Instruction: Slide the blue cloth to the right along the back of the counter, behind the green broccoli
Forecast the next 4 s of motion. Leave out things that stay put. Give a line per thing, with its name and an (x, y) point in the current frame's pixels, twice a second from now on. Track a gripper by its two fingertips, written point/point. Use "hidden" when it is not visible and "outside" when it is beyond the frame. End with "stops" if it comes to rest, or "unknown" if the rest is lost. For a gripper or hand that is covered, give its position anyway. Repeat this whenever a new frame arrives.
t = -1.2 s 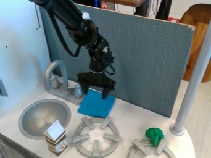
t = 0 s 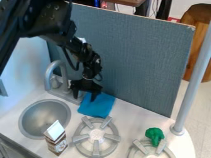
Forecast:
blue cloth: (97, 104) (97, 104) (97, 104) (97, 104) (100, 106) (108, 108) (115, 111) (125, 112) (133, 118)
black robot gripper: (75, 99)/(92, 102) (72, 97)/(88, 100) (69, 101)/(85, 104) (74, 108)/(90, 112) (84, 112)/(100, 116) (94, 115)/(109, 119) (104, 117)/(119, 122) (115, 119)/(130, 123) (126, 120)/(142, 126)

